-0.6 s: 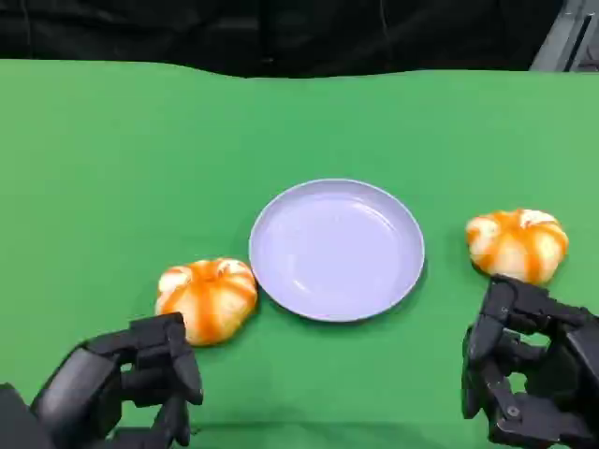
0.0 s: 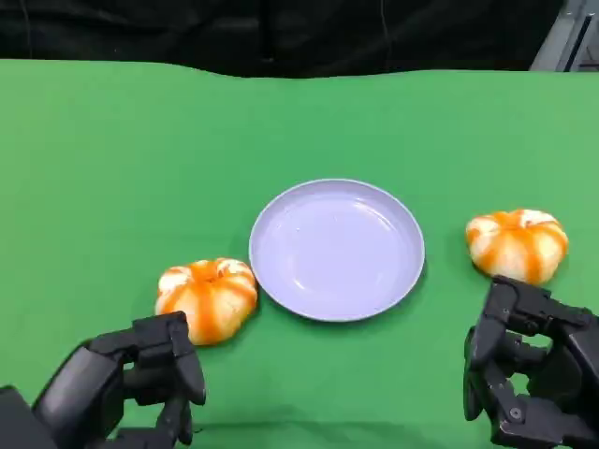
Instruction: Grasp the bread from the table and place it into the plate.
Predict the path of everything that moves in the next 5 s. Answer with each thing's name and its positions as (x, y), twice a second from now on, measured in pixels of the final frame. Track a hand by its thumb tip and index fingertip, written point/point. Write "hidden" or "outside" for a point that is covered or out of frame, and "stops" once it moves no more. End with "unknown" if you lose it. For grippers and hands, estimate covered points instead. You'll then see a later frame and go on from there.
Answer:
orange-striped bread roll: (206, 301) (206, 301) (206, 301) (206, 301) (206, 301) (206, 301) (207, 300) (207, 299) (212, 290) (217, 282) (215, 281)
left robot hand: (180, 400)/(200, 403) (192, 384)/(211, 323) (201, 368)/(216, 259) (197, 355)/(203, 257) (211, 344)/(219, 261) (219, 335)/(225, 262) (227, 327)/(227, 261) (234, 318)/(229, 261) (241, 307)/(231, 254) (247, 297)/(233, 247) (247, 296)/(241, 246)
right robot hand: (490, 367)/(474, 365) (489, 364)/(473, 362) (489, 362)/(473, 360) (490, 363)/(474, 362) (490, 366)/(474, 364) (490, 368)/(474, 366) (491, 369)/(475, 367) (491, 370)/(475, 369) (496, 372)/(480, 370) (501, 373)/(485, 371) (504, 374)/(488, 372)

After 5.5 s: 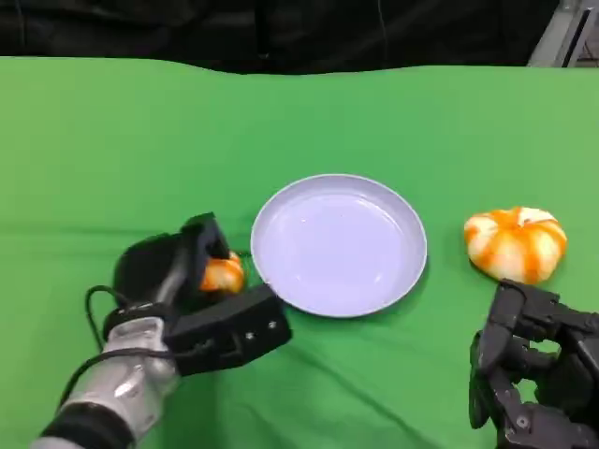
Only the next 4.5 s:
orange-striped bread roll: (197, 269) (200, 219) (274, 208) (308, 239) (309, 257) stops
left robot hand: (234, 296)/(226, 256) (241, 247)/(229, 203) (309, 241)/(310, 201) (332, 260)/(354, 227) (329, 272)/(363, 235) (328, 268)/(368, 179) (324, 258)/(347, 172) (203, 331)/(196, 331) (142, 368)/(121, 385) (147, 352)/(129, 370)
right robot hand: (496, 374)/(479, 372) (496, 374)/(479, 372) (494, 375)/(477, 372) (476, 382)/(461, 378) (467, 385)/(451, 382) (465, 386)/(449, 382) (461, 384)/(445, 380) (458, 372)/(443, 367) (478, 363)/(464, 359) (489, 359)/(473, 356)

